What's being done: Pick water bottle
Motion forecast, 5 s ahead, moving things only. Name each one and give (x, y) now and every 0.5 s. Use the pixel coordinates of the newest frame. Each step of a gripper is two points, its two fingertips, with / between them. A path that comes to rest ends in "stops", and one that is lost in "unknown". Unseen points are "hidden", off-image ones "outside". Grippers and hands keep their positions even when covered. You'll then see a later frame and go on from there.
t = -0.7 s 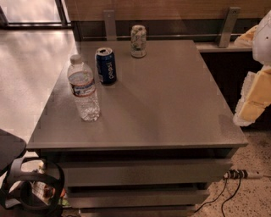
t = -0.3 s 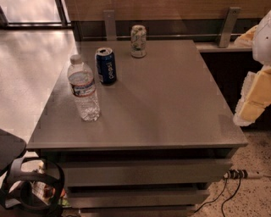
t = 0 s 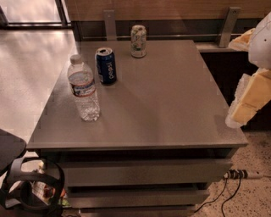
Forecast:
clear plastic water bottle: (84, 89) (84, 89) (84, 89) (84, 89) (84, 89) (84, 89) (84, 89) (84, 89) (84, 89) (82, 90) (77, 93)
robot gripper: (230, 123)/(230, 45) (196, 128)/(202, 54) (160, 130)/(170, 60) (126, 128)/(141, 62) (116, 125)/(135, 61) (106, 122)/(130, 63) (96, 121)/(124, 65) (86, 121)/(118, 67) (77, 123)/(109, 71) (70, 120)/(98, 77) (66, 106)/(82, 86)

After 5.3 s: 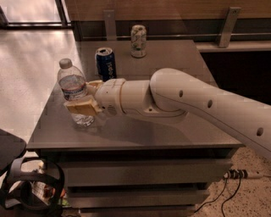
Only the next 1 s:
clear plastic water bottle: (75, 93) (74, 92) (73, 88)

